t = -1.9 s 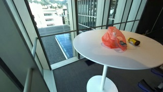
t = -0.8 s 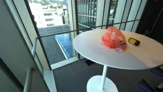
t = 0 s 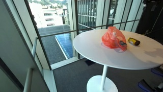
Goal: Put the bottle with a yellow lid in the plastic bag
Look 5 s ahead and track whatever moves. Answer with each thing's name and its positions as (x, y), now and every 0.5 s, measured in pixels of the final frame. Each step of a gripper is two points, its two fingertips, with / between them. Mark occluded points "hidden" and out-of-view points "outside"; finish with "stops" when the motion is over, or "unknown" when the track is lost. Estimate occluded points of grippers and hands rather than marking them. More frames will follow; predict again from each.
brown bottle with yellow lid: (134, 41) (134, 41) (134, 41) (134, 41) (134, 41) (134, 41) (135, 41) (135, 41) (131, 37) (128, 34) (127, 33)
gripper: (153, 11)/(145, 11) (150, 16)/(142, 16) (143, 25)/(136, 26) (140, 31)/(134, 32) (139, 31)/(133, 33) (138, 35)/(132, 37) (138, 40)/(133, 41) (136, 42)/(133, 43) (133, 38)/(130, 39) (130, 35)/(127, 36) (128, 34)/(126, 35)

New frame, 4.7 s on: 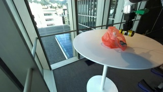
brown bottle with yellow lid: (127, 33) (127, 34) (124, 35) (120, 36) (117, 36) (114, 37) stops
gripper: (129, 34)/(126, 35) (128, 35)/(126, 36) (126, 38)/(123, 39) (122, 37)/(119, 38) (120, 38)/(117, 39) (122, 37)/(116, 38) (124, 33)/(119, 34) (127, 28)/(122, 30) (126, 27)/(121, 29) (124, 27)/(120, 29) (119, 30)/(115, 32)

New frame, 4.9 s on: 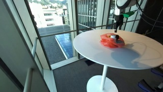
red plastic bag: (112, 41) (112, 41) (112, 41) (112, 41) (112, 41) (112, 40) (112, 39) (112, 38) stops
gripper: (120, 30)/(116, 32) (116, 29)/(113, 32) (115, 30)/(112, 33) (116, 32)/(113, 35) (114, 34)/(113, 35) (113, 34)/(113, 34) (113, 32)/(113, 32) (113, 28)/(113, 28) (114, 26)/(113, 26) (116, 28)/(115, 30) (120, 29)/(119, 31)

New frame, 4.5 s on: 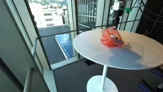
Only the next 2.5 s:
gripper: (116, 29)/(115, 30) (120, 29)/(119, 31) (128, 26)/(127, 28) (139, 21)/(135, 23) (145, 16)/(140, 18) (145, 17)/(140, 18)

